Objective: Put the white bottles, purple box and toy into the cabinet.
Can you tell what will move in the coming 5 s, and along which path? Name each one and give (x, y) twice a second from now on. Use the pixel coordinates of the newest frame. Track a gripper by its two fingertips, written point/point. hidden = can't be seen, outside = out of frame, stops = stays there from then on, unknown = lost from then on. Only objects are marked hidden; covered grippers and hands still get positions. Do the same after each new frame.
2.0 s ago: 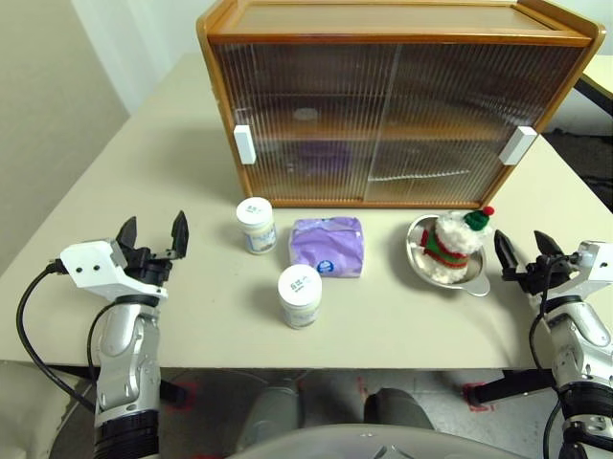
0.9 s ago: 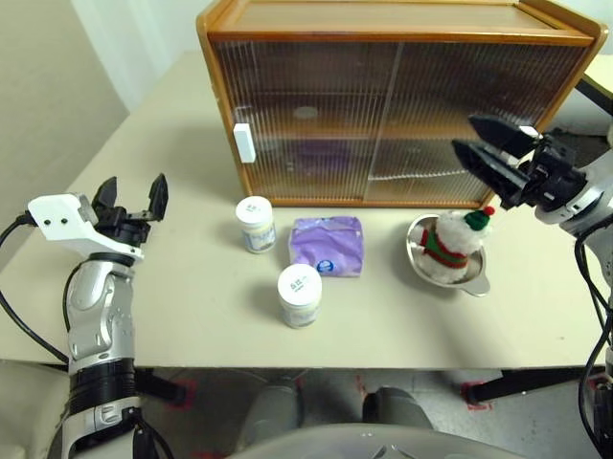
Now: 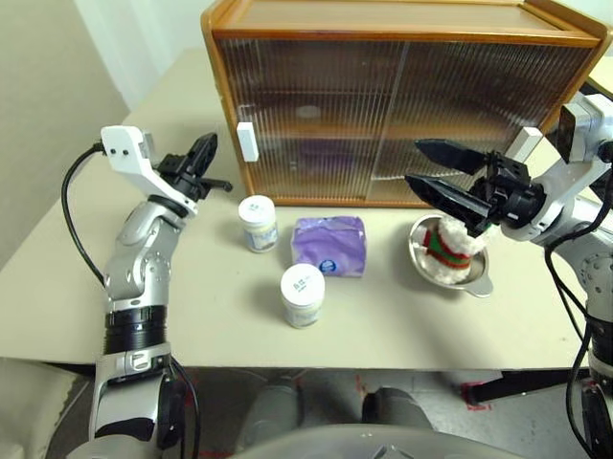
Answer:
ribbed glass sliding door with white handle: (310, 120) (311, 120) (312, 120) (326, 121) (345, 121) (369, 121) (395, 121) (409, 120) (413, 120) (409, 120) (418, 120)
white bottle: (259, 224) (260, 224) (260, 224) (260, 224) (257, 225) (253, 227) (250, 228) (244, 229) (240, 229) (236, 229) (242, 226)
white bottle: (303, 296) (303, 296) (303, 296) (303, 296) (301, 296) (297, 296) (293, 296) (289, 295) (287, 296) (284, 296) (289, 294)
purple tissue pack: (329, 247) (329, 247) (329, 247) (329, 247) (327, 246) (323, 245) (318, 245) (313, 244) (310, 244) (307, 244) (313, 244)
left gripper: (212, 133)/(216, 135) (228, 136)/(232, 138) (238, 142)/(241, 144) (252, 141)/(256, 144) (272, 140)/(276, 143) (295, 138)/(299, 142) (320, 138)/(324, 142) (334, 136)/(337, 139) (329, 132)/(333, 136) (283, 118)/(289, 122) (234, 156)/(256, 172)
right gripper: (405, 177)/(415, 142) (403, 173)/(415, 141) (402, 173)/(415, 141) (402, 173)/(415, 141) (403, 174)/(415, 142) (402, 174)/(415, 143) (401, 177)/(416, 145) (401, 178)/(416, 146) (403, 181)/(418, 151) (402, 190)/(415, 161) (397, 191)/(409, 163)

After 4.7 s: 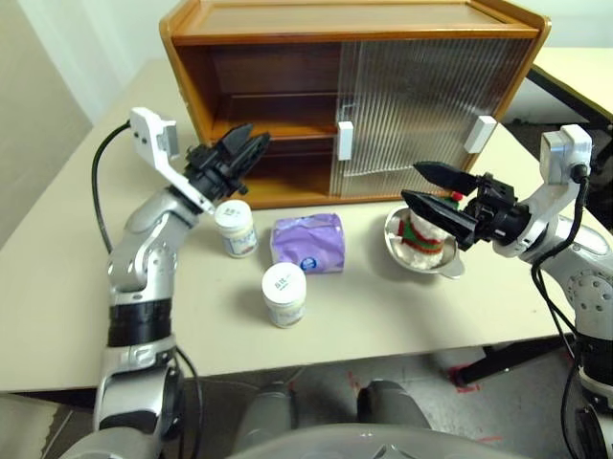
ribbed glass sliding door with white handle: (410, 120) (423, 120) (430, 121) (432, 121) (431, 121) (425, 120) (429, 120) (429, 120) (428, 120) (427, 119) (423, 119)
white bottle: (237, 229) (246, 225) (251, 224) (252, 224) (250, 224) (247, 224) (250, 219) (262, 196) (273, 174) (281, 165) (281, 166)
purple tissue pack: (307, 244) (316, 244) (321, 244) (322, 245) (321, 245) (318, 244) stops
left gripper: (253, 123)/(269, 134) (221, 178)/(248, 198) (217, 208)/(246, 231) (230, 222)/(257, 244) (237, 212)/(267, 234) (238, 213)/(268, 231) (242, 209)/(270, 225) (253, 188)/(281, 200) (263, 166)/(292, 175) (269, 158)/(298, 166) (266, 159)/(297, 166)

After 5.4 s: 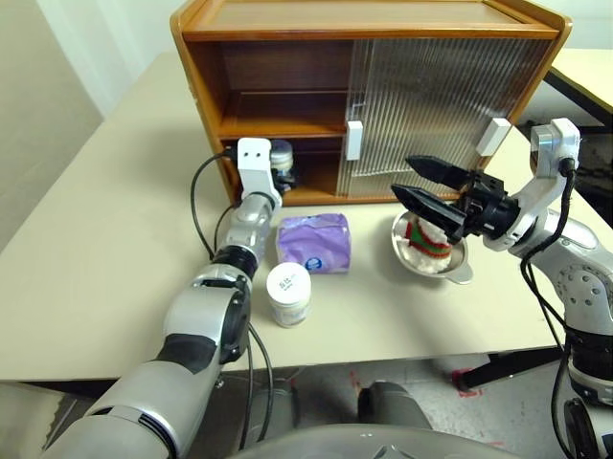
ribbed glass sliding door with white handle: (420, 119) (420, 119) (420, 120) (420, 120) (420, 120) (421, 119) (416, 118) (409, 118) (405, 118) (406, 118) (411, 119)
white bottle: (281, 166) (281, 166) (281, 166) (280, 165) (282, 165) (289, 164) (304, 162) (311, 160) (314, 159) (316, 160) (319, 159)
left gripper: (264, 160)/(296, 166) (262, 169)/(301, 174) (271, 175)/(286, 177) (261, 165)/(265, 166) (262, 161)/(266, 162) (270, 163)/(275, 164) (285, 163)/(290, 164) (291, 161)/(296, 162) (292, 158)/(297, 159) (278, 166)/(283, 168) (276, 157)/(281, 160)

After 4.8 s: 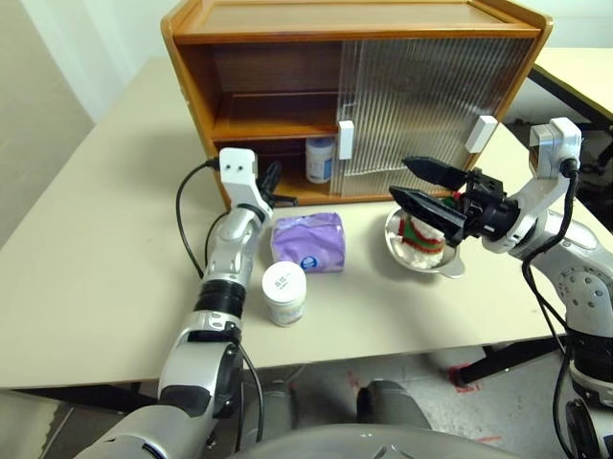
white bottle: (284, 294) (286, 294) (286, 294) (288, 293) (288, 293) (286, 294) (283, 295) (284, 293) (291, 239) (280, 210) (270, 180)
left gripper: (275, 161)/(280, 163) (273, 158)/(280, 166) (251, 179)/(266, 213) (246, 252)/(245, 303) (261, 274)/(258, 326) (274, 274)/(273, 325) (284, 273)/(286, 326) (283, 280)/(286, 320) (289, 232)/(300, 268) (276, 206)/(293, 231) (262, 180)/(287, 194)

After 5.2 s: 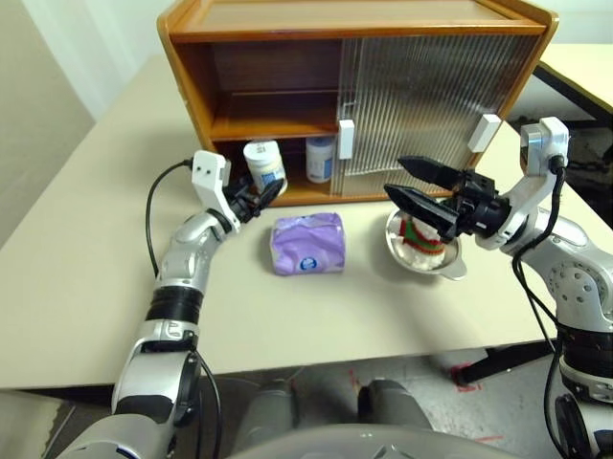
purple tissue pack: (307, 244) (307, 244) (307, 244) (307, 244) (307, 244) (306, 244) (307, 243) (307, 243) (307, 242) (308, 242) (306, 226)
left gripper: (257, 169)/(284, 179) (255, 165)/(283, 174) (254, 163)/(283, 170) (252, 160)/(285, 166) (250, 158)/(288, 164) (248, 161)/(284, 166) (262, 186)/(288, 204) (275, 211)/(292, 241) (286, 228)/(298, 265) (285, 234)/(297, 257) (283, 228)/(289, 232)

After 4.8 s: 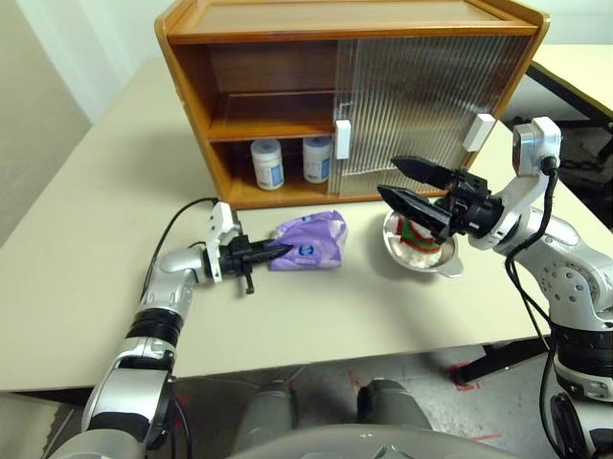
purple tissue pack: (308, 241) (302, 204) (294, 164) (286, 124) (275, 91) (271, 91) stops
left gripper: (286, 242)/(293, 247) (277, 207)/(283, 210) (272, 170)/(277, 173) (267, 133)/(272, 137) (260, 101)/(265, 103) (252, 89)/(279, 89) (244, 77)/(291, 76) (246, 94)/(274, 94) (248, 111)/(257, 113) (256, 122)/(261, 124) (270, 117)/(275, 119)
right gripper: (377, 186)/(391, 160) (375, 187)/(389, 161) (374, 188)/(387, 162) (373, 189)/(385, 163) (372, 190)/(384, 164) (372, 191)/(385, 165) stops

